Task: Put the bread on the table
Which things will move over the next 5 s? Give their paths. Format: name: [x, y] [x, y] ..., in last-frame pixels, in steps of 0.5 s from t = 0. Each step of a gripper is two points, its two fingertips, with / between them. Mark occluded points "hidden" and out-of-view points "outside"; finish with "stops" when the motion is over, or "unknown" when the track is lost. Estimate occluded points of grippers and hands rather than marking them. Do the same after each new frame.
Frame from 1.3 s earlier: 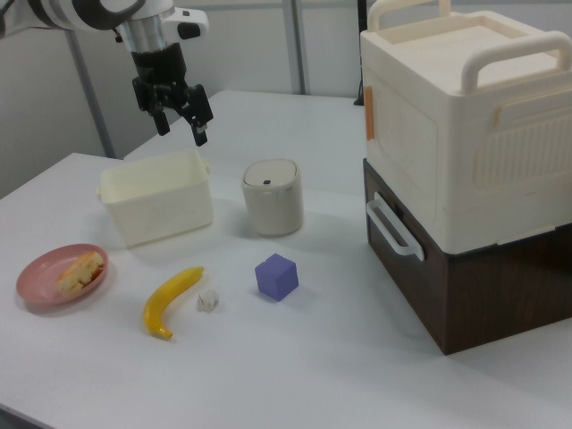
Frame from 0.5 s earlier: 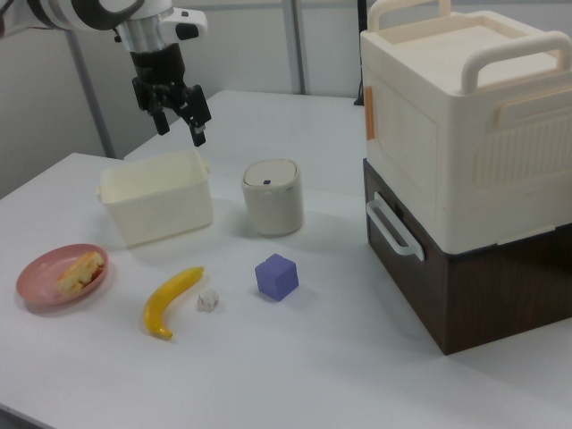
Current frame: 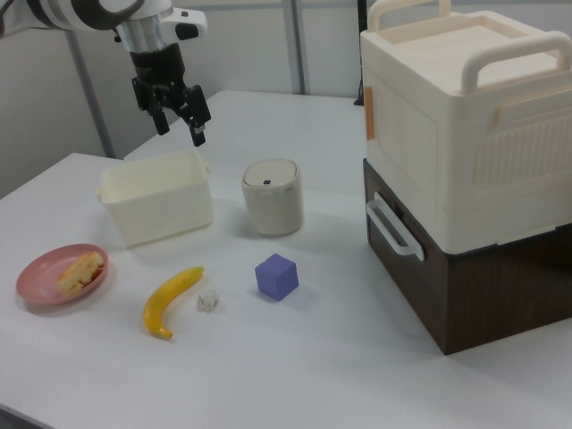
toasted bread piece: [80, 273] [80, 273] [80, 273] [80, 273] [80, 273] [80, 271] [83, 262] [87, 252] [111, 240] [148, 237] [148, 262]
pink plate: [63, 274] [63, 274] [63, 274] [63, 274] [63, 274] [63, 274] [70, 273] [77, 272] stops
black robot gripper: [164, 133]/[199, 144] [154, 143]/[190, 154] [141, 157]/[177, 167] [119, 183]/[155, 192] [90, 219]/[122, 227] [64, 251]/[94, 258] [68, 247]/[91, 252] [72, 242]/[89, 246] [97, 232]/[111, 235] [136, 219]/[151, 223] [138, 221]/[158, 225]

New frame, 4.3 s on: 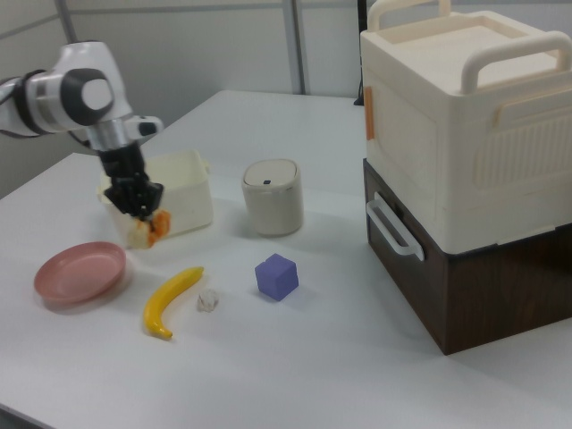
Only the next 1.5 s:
toasted bread piece: [148, 229] [148, 254] [148, 279] [142, 287]
black robot gripper: [136, 219]/[149, 223] [137, 221]/[156, 224] [139, 222]/[163, 226] [154, 177]/[186, 187]

